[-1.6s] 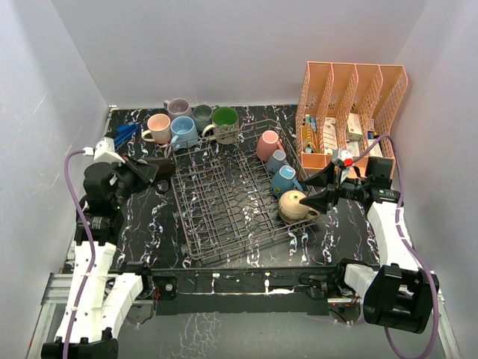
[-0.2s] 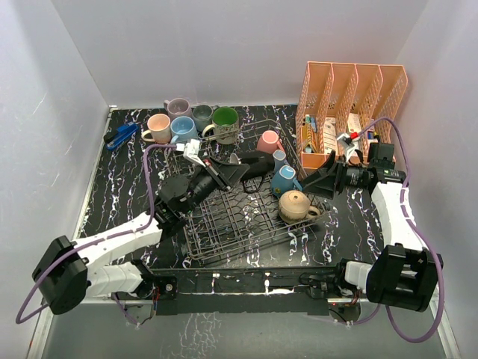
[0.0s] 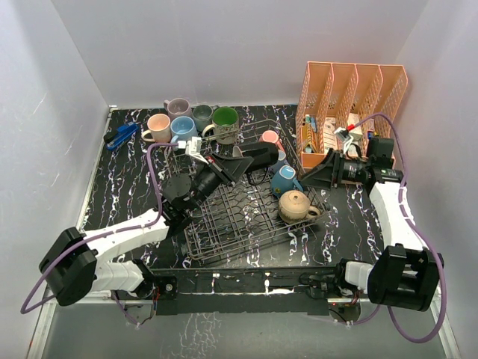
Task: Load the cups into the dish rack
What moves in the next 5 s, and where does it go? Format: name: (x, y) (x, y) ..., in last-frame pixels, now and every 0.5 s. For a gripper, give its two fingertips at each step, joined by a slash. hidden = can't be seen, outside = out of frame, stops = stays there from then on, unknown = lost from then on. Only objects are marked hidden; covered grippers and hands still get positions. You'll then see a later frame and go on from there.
black mug: (260, 158) (267, 151) (274, 144) (278, 141) (277, 147) (277, 152) (268, 143) (256, 134) (247, 136) (244, 140) (245, 147)
robot's left gripper: (252, 157)/(252, 157) (257, 144)/(258, 144) (268, 147)/(268, 147) (268, 146)/(269, 146) (262, 150)/(267, 154) (231, 158)/(245, 164) (199, 157)/(225, 161) (178, 154)/(197, 146) (177, 166)/(193, 160) (178, 173)/(193, 165) (177, 177)/(193, 169)
robot's right gripper: (300, 181)/(300, 177) (273, 175)/(274, 176) (267, 162)/(266, 164) (267, 165)/(266, 166) (269, 170)/(268, 171) (271, 172)/(271, 173) (267, 165)/(268, 165) (256, 149)/(258, 147) (250, 155)/(252, 153) (249, 151)/(252, 150) (251, 159)/(255, 158)

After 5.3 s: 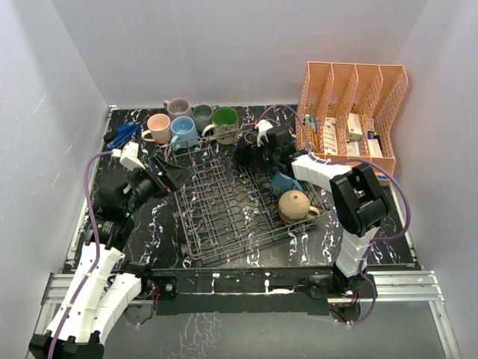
robot's left gripper: (177, 177)/(192, 169) (177, 177)/(192, 170) (176, 179)/(191, 171) (175, 181)/(190, 173) (168, 176)/(187, 168) (163, 160)/(187, 154) (162, 150)/(187, 145) (166, 135)/(187, 127) (156, 126)/(175, 123) (158, 123)/(167, 123) (161, 119)/(167, 118)
robot's right gripper: (251, 163)/(255, 162) (253, 166)/(256, 165) (246, 165)/(257, 160) (241, 154)/(253, 144) (266, 159)/(273, 146) (292, 179)/(298, 167) (301, 182)/(307, 170) (303, 180)/(310, 168) (303, 184)/(309, 173) stops

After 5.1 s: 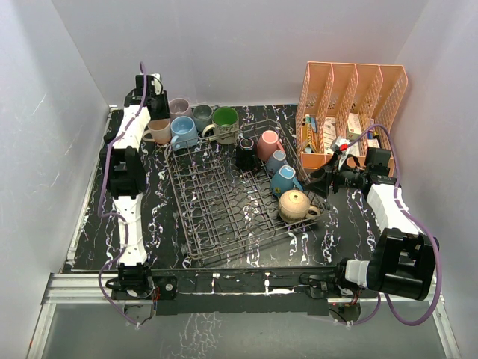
peach and white mug: (158, 129) (158, 129) (153, 133) (142, 162) (144, 192) (146, 194) (146, 194) (146, 194) (146, 192) (139, 177) (164, 164)
robot's left gripper: (163, 118)/(169, 117) (166, 122)/(170, 122) (162, 127)/(163, 127) (148, 154)/(149, 154) (150, 183)/(151, 182) (140, 183)/(158, 176) (144, 180)/(159, 181) (155, 188)/(160, 189) (158, 190)/(159, 190) (146, 175)/(147, 175) (169, 159)/(170, 159)

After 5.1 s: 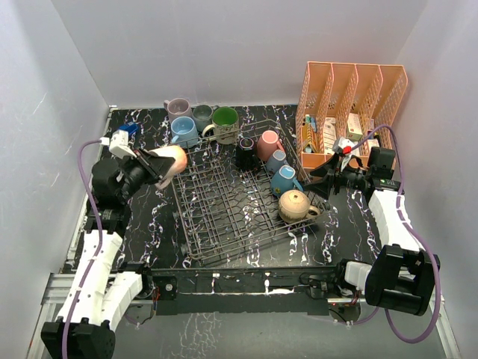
peach and white mug: (169, 162) (205, 155) (237, 145) (268, 135) (277, 139) (283, 142) (282, 144) (279, 148) (271, 152) (263, 155) (251, 165)
robot's left gripper: (173, 158)/(173, 158) (229, 170)/(229, 170) (253, 155)/(253, 155) (265, 134)/(265, 135) (273, 137)/(273, 137) (281, 141)/(281, 141) (278, 137)/(278, 137) (273, 142)/(271, 142) (240, 153)/(240, 159) (200, 174)/(221, 177) (176, 185)/(202, 186)
robot's right gripper: (304, 185)/(310, 172) (302, 187)/(307, 174) (296, 190)/(299, 172) (282, 171)/(281, 147) (274, 170)/(272, 148) (274, 167)/(273, 153) (274, 161)/(274, 158) (274, 170)/(274, 167) (274, 174)/(274, 172) (269, 170)/(269, 167) (260, 180)/(262, 177)

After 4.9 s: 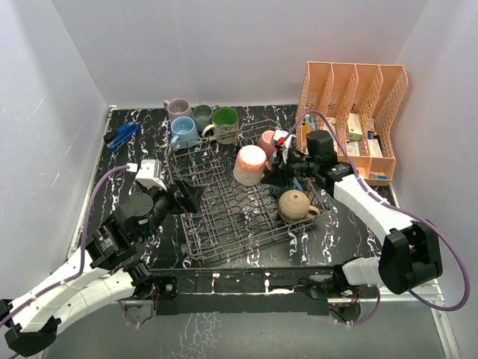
peach and white mug: (251, 165) (250, 165) (249, 165) (249, 168) (248, 169) (249, 171) (249, 173) (254, 174) stops
robot's left gripper: (178, 185)/(204, 186) (172, 187)/(198, 187) (170, 188)/(196, 187) (170, 188)/(196, 187) (167, 189)/(193, 188) (167, 189)/(193, 188) (166, 190)/(192, 189) (168, 190)/(194, 189) (172, 186)/(199, 186) (185, 151)/(212, 154) (170, 129)/(191, 129)
robot's right gripper: (261, 179)/(262, 176) (260, 177)/(262, 175) (258, 181)/(261, 178) (258, 181)/(261, 179) (258, 182)/(261, 180) (258, 184)/(262, 182) (256, 184)/(262, 180) (255, 182)/(260, 177) (261, 174)/(268, 163) (291, 175)/(296, 161) (298, 177)/(303, 162)

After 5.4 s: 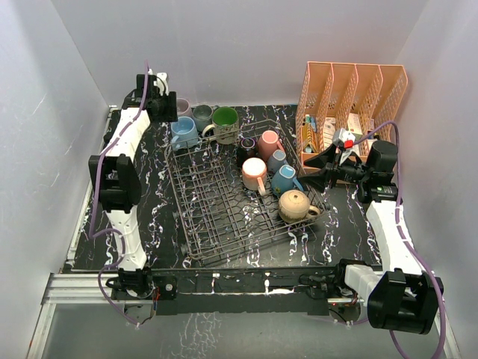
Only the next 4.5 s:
large light blue mug: (184, 133) (184, 133) (184, 133) (182, 132) (165, 134) (148, 130) (153, 138) (190, 153) (229, 163) (247, 152)
robot's left gripper: (164, 120)/(177, 119) (167, 117)/(176, 117) (169, 129)/(176, 129) (172, 129)/(173, 129) (153, 133)/(154, 133) (126, 133)/(127, 132) (143, 139)/(143, 138) (186, 151)/(186, 151) (224, 158)/(225, 158) (240, 146)/(240, 146)
robot's right gripper: (298, 176)/(304, 162) (299, 176)/(305, 163) (299, 177)/(305, 164) (299, 177)/(305, 164) (299, 178)/(305, 166) (299, 180)/(303, 167) (300, 186)/(303, 172) (295, 186)/(296, 172) (282, 188)/(282, 172) (274, 178)/(272, 163)

